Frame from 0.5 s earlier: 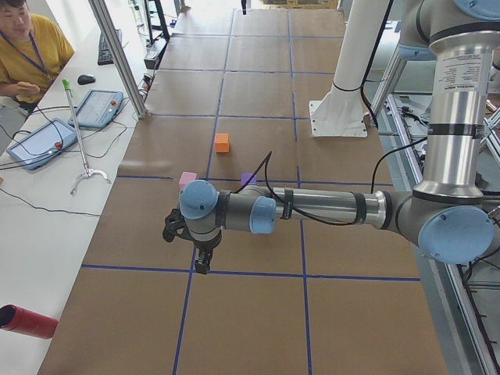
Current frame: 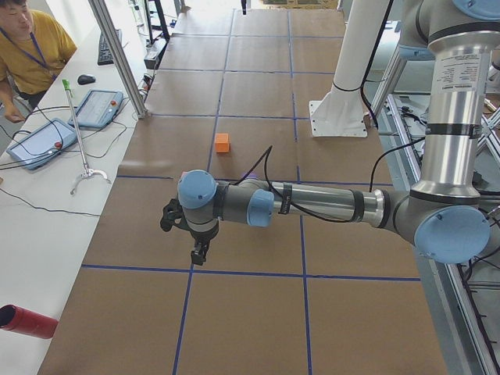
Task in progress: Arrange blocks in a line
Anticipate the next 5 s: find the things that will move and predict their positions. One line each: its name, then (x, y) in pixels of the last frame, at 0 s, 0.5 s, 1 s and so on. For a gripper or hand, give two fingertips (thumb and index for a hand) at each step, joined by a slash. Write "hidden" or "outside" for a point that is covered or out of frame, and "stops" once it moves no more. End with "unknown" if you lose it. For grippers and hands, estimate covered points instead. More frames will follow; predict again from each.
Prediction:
orange block: (222, 143) (222, 143) (222, 143) (222, 143) (222, 143) (222, 144) (219, 156) (217, 169) (215, 181) (217, 183) hidden
left gripper: (197, 264)/(201, 260) (203, 203)/(204, 200) (210, 147)/(208, 144) (214, 148)/(213, 144) (219, 149)/(218, 144) (223, 151)/(222, 145) (220, 164)/(220, 158) (217, 177)/(217, 171) (213, 190)/(215, 184) (204, 203)/(206, 196) (187, 226)/(190, 219)
human hand on the left: (23, 116)/(23, 120) (29, 79)/(30, 83) (34, 44)/(37, 48) (32, 43)/(37, 45) (31, 41)/(36, 42) (29, 41)/(35, 40) (34, 55)/(40, 56) (40, 70)/(44, 73) (45, 84)/(48, 88) (42, 72)/(46, 74) (35, 48)/(40, 45)

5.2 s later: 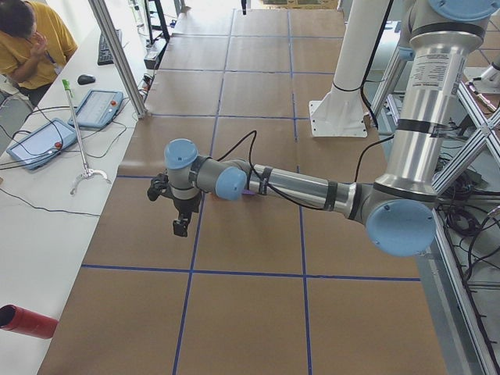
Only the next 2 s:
left gripper: (180, 236)/(184, 229) (190, 274)/(194, 267) stops
human hand on the left: (33, 37)/(37, 33) (21, 41)/(28, 43) (18, 41)/(25, 43) (16, 41)/(23, 41) (14, 40)/(21, 39)

